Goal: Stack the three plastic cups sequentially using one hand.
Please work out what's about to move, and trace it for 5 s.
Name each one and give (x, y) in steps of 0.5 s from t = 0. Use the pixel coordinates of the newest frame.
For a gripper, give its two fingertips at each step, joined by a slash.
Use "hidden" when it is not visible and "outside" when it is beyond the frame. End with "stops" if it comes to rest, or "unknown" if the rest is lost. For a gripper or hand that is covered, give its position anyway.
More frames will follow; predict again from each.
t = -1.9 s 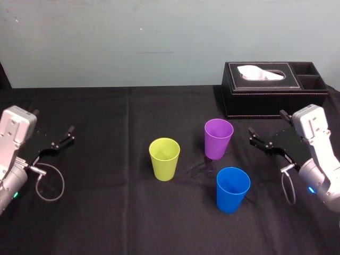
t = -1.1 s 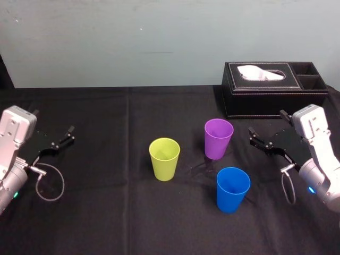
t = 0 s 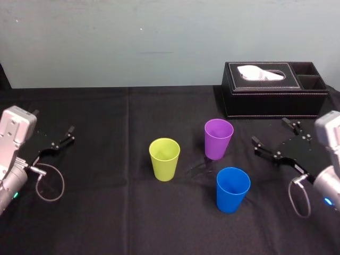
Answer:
robot's right gripper: (252, 135)/(280, 119) (261, 149)/(286, 128) (257, 178)/(279, 152) (245, 202)/(264, 174) (239, 208)/(257, 180) (234, 209)/(252, 182) (227, 204)/(245, 179) (220, 200)/(238, 175) (214, 193)/(234, 168) (216, 190)/(232, 170) (217, 189)/(231, 171)

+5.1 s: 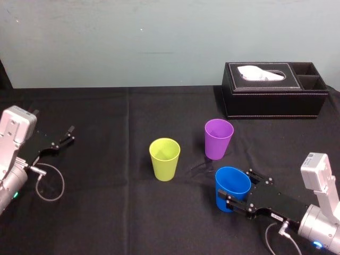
blue plastic cup: (232, 189) (236, 178) (229, 158) (208, 142) (185, 136) (172, 133) (169, 132) (167, 133) (165, 134) (163, 136) (163, 140)
robot's right gripper: (217, 189)/(231, 171) (220, 183)/(235, 164) (218, 156)/(234, 138) (191, 140)/(208, 121) (167, 135)/(183, 116) (155, 133)/(172, 115) (153, 132)/(170, 114) (151, 132)/(167, 114) (150, 133)/(166, 115) (148, 135)/(164, 117) (148, 141)/(163, 123)

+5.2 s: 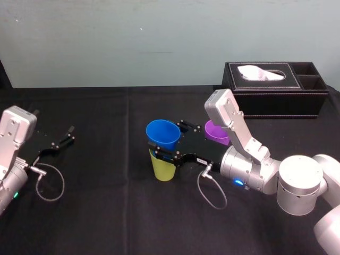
blue plastic cup: (163, 141) (164, 155) stops
robot's right gripper: (148, 141)/(163, 123) (145, 145)/(167, 120) (146, 144)/(167, 120) (172, 129)/(196, 108) (209, 127)/(233, 110) (217, 141)/(240, 126) (215, 147)/(237, 134) (217, 147)/(239, 134) (217, 146)/(239, 132) (213, 147)/(236, 132) (211, 146)/(234, 131)

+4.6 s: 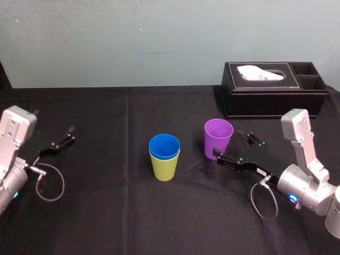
purple plastic cup: (218, 139) (218, 139) (218, 139) (218, 139) (218, 139) (218, 138) (218, 138) (220, 135) (222, 123) (205, 119) (188, 116)
robot's right gripper: (213, 147)/(235, 132) (211, 146)/(234, 131) (210, 143)/(232, 128) (208, 142)/(230, 127) (205, 138)/(227, 124) (206, 137)/(226, 124) (208, 136)/(224, 125) (209, 133)/(225, 122) (210, 122)/(227, 110) (195, 114)/(212, 99) (176, 116)/(193, 99)

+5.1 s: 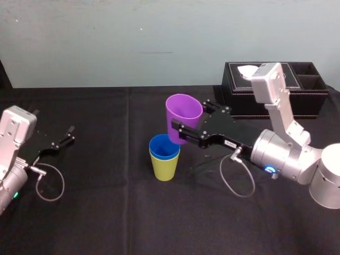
purple plastic cup: (183, 118) (173, 124) (169, 127) (168, 129) (167, 131) (166, 133) (167, 134) (166, 144) (165, 151) stops
robot's right gripper: (171, 118)/(188, 102) (161, 125)/(177, 108) (157, 128)/(174, 111) (157, 130)/(173, 112) (155, 132)/(171, 114) (155, 135)/(171, 118) (155, 136)/(171, 119) (153, 139)/(174, 116) (153, 139)/(175, 115) (171, 131)/(193, 109) (213, 134)/(237, 118)

